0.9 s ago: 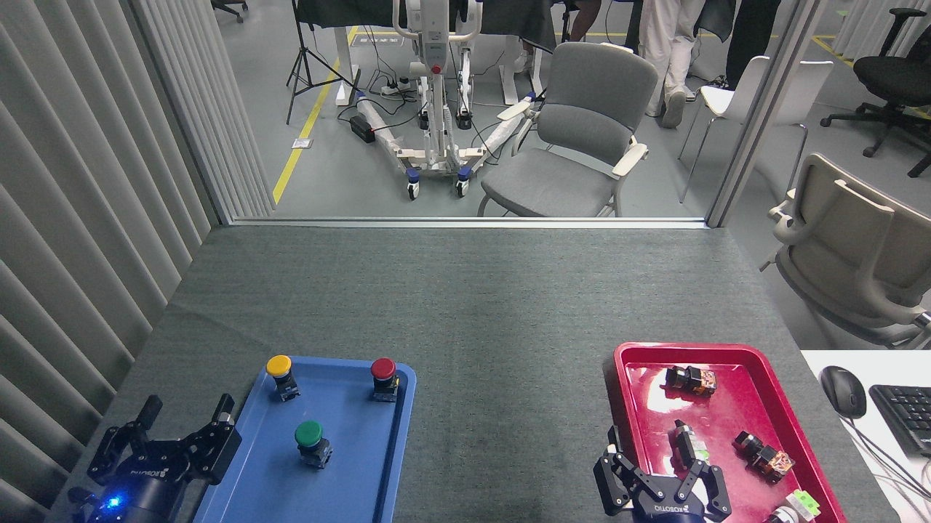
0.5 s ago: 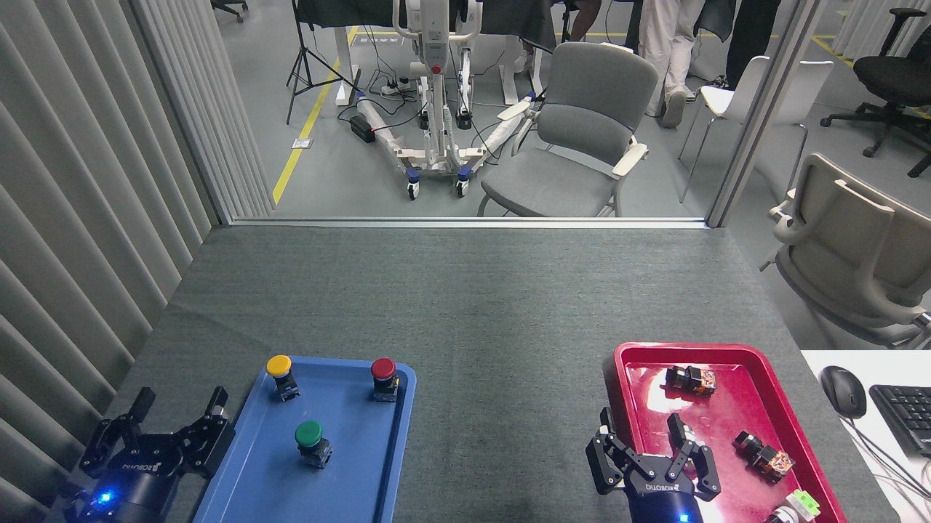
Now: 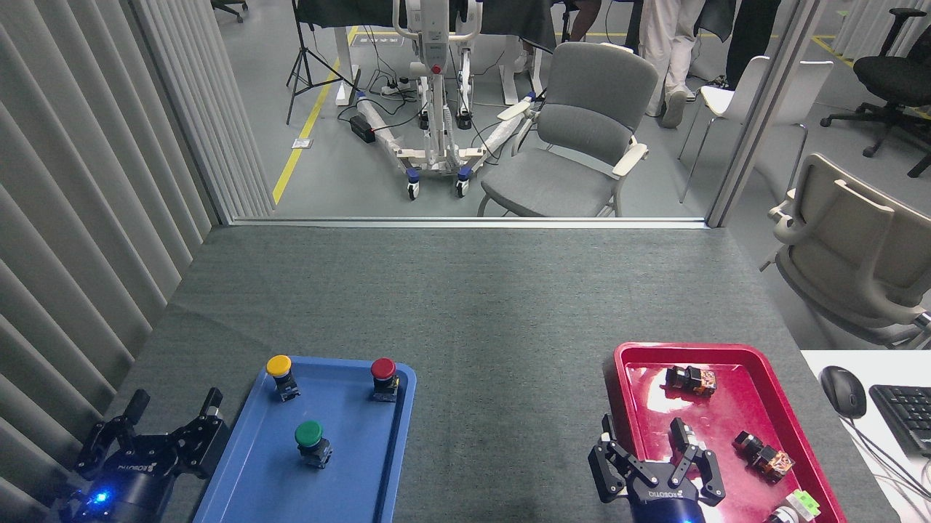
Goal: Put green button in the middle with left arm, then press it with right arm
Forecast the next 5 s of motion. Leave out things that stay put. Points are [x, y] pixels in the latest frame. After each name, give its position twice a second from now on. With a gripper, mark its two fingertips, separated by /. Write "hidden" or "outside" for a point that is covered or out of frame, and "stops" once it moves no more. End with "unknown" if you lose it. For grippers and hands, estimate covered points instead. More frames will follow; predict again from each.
green push button: [313, 445] [313, 445] [313, 445] [313, 445] [317, 445] [390, 431] [487, 446] stops
robot's left gripper: [143, 388]/[211, 385] [151, 394]/[217, 401] [249, 443]/[298, 464] [295, 437]/[343, 457] [323, 433]/[323, 433] [355, 406]/[355, 406] [497, 437]/[497, 437] [465, 421]/[510, 455] [275, 401]/[334, 419] [165, 411]/[231, 417] [156, 414]/[222, 419]
robot's right gripper: [669, 418]/[607, 416] [677, 416]/[614, 414] [670, 415]/[607, 415] [675, 414]/[611, 415] [679, 413]/[615, 415] [678, 413]/[615, 416] [678, 412]/[616, 414] [660, 407]/[611, 409] [546, 399]/[546, 399] [485, 423]/[485, 423] [491, 435]/[491, 435]

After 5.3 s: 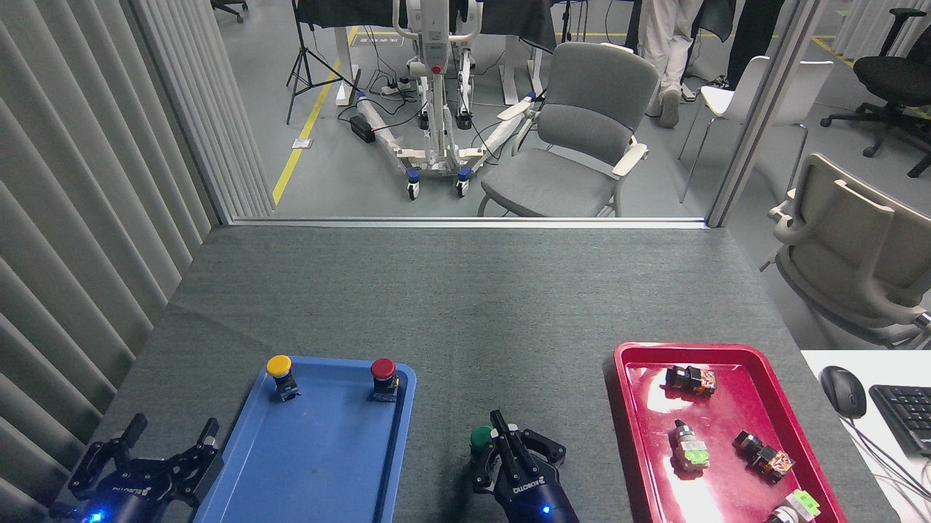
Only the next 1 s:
robot's right gripper: [495, 413]/[495, 413] [602, 405]/[542, 412] [686, 432]/[622, 432]

